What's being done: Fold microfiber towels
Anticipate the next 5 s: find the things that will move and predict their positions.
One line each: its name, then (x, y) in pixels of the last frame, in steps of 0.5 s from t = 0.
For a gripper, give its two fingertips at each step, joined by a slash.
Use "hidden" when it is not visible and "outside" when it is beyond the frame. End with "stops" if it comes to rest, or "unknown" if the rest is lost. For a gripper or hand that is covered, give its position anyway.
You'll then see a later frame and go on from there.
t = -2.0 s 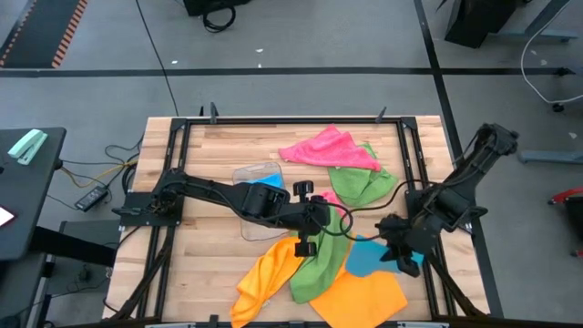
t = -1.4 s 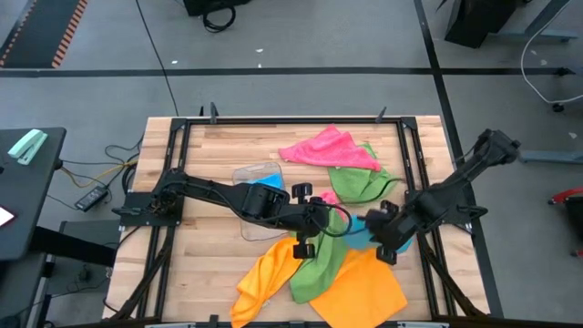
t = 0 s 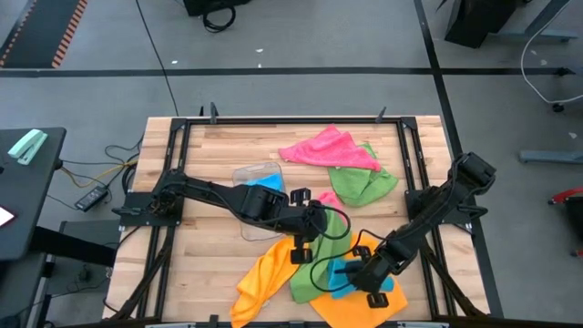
robot's left gripper: (319, 230)/(319, 233) (317, 237)/(317, 241) (316, 251)/(316, 255) (317, 250)/(317, 253) (319, 246)/(319, 249) stops
robot's right gripper: (358, 290)/(357, 285) (367, 280)/(364, 267) (370, 268)/(366, 254) (386, 276)/(383, 263) (385, 279)/(382, 267) (384, 277)/(381, 266) (381, 277)/(380, 267) (381, 275)/(380, 272) (388, 274)/(387, 272) (387, 267)/(387, 265) (391, 258)/(390, 258)

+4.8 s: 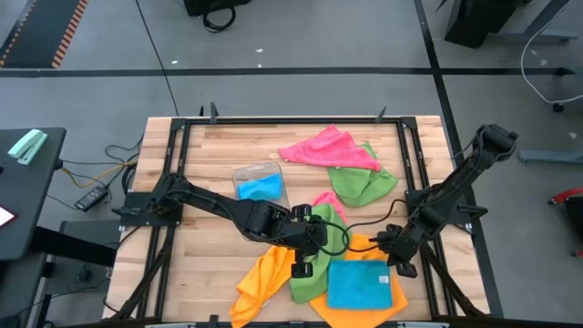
robot's left gripper: (319, 245)/(319, 247) (320, 242)/(320, 243) (325, 246)/(325, 250) (333, 252)/(334, 256) (341, 256)/(344, 264) (340, 258)/(343, 265) (337, 266)/(338, 272) (337, 268)/(337, 269) (335, 268)/(335, 268) (331, 263)/(331, 264) (331, 261)/(332, 263)
robot's right gripper: (389, 265)/(389, 264) (389, 258)/(389, 257) (388, 252)/(387, 244) (383, 258)/(381, 250) (390, 266)/(388, 260) (393, 268)/(392, 261) (392, 267)/(391, 261) (391, 268)/(389, 262) (390, 268)/(388, 261) (390, 268)/(388, 261) (384, 263)/(383, 256)

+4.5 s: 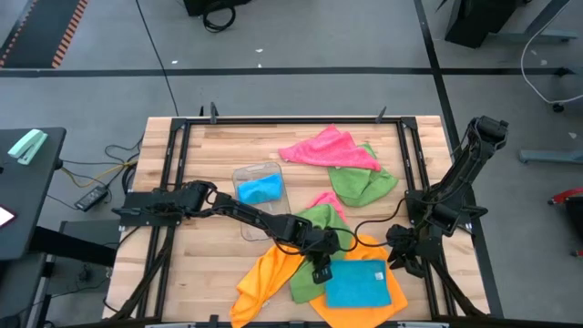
robot's left gripper: (331, 263)/(331, 264) (331, 261)/(332, 263) (331, 261)/(332, 263) (331, 262)/(332, 263) (334, 261)/(334, 264) (335, 261)/(335, 264) (337, 264)/(338, 267) (348, 265)/(348, 267) (349, 272)/(349, 274) (353, 295)/(353, 296) (363, 292)/(363, 293)
robot's right gripper: (390, 268)/(388, 261) (384, 263)/(383, 256) (376, 264)/(376, 257) (378, 263)/(378, 261) (385, 263)/(385, 261) (385, 263)/(385, 261) (384, 263)/(384, 259) (385, 267)/(384, 261) (372, 254)/(372, 248) (365, 253)/(366, 247) (362, 250)/(363, 246)

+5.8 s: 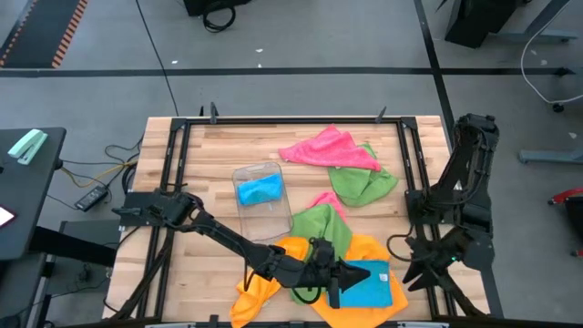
robot's left gripper: (370, 275)/(370, 276) (371, 279)/(371, 280) (349, 288)/(351, 291) (341, 292)/(344, 297) (328, 296)/(333, 305) (328, 294)/(329, 303) (315, 296)/(314, 302) (309, 296)/(308, 302) (296, 285)/(295, 289) (279, 273)/(277, 276) (282, 283)/(282, 284)
robot's right gripper: (408, 290)/(403, 283) (403, 290)/(399, 282) (395, 293)/(392, 285) (391, 289)/(389, 281) (387, 290)/(385, 282) (370, 301)/(370, 294) (364, 316)/(365, 308) (352, 326)/(353, 316) (339, 319)/(342, 310) (331, 312)/(335, 301) (335, 314)/(335, 295)

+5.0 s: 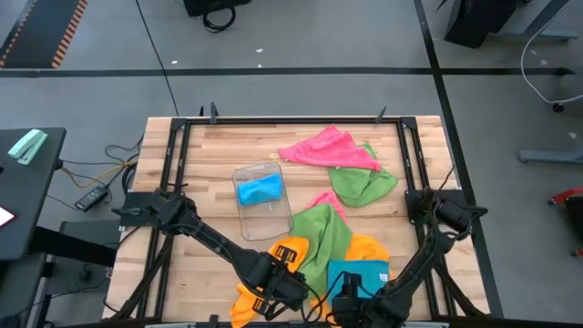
robot's left gripper: (282, 283)/(282, 284) (285, 281)/(285, 283) (286, 279)/(286, 280) (286, 279)/(285, 281) (286, 279)/(286, 281) (286, 279)/(286, 281) (307, 284)/(306, 286) (315, 298)/(314, 303) (333, 291)/(327, 307) (334, 288)/(327, 300) (334, 290)/(326, 299)
robot's right gripper: (335, 314)/(335, 295) (332, 307)/(333, 289) (332, 302)/(333, 294) (334, 306)/(335, 301) (333, 308)/(334, 299) (334, 306)/(334, 306) (341, 313)/(341, 312) (349, 312)/(349, 311) stops

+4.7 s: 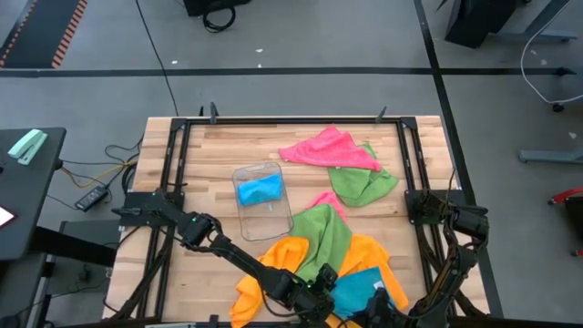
blue microfiber towel: (358, 292) (358, 292) (356, 294) (351, 298) (341, 298) (338, 298) (339, 293) (340, 295) (343, 295) stops
robot's left gripper: (336, 286)/(328, 298) (335, 288)/(329, 296) (332, 296)/(331, 297) (325, 300)/(325, 301) (316, 289)/(315, 290) (316, 289)/(315, 290) (324, 290)/(324, 291) (326, 291)/(325, 292) (331, 288)/(331, 289) (335, 286)/(335, 288) (341, 285)/(340, 286)
robot's right gripper: (348, 315)/(349, 315) (349, 316)/(350, 316) (351, 322)/(354, 315) (360, 306)/(363, 297) (355, 291)/(358, 285) (337, 287)/(339, 282) (338, 284)/(340, 279) (346, 298)/(347, 292) (349, 300)/(350, 294) (352, 303)/(353, 297) (364, 300)/(365, 293)

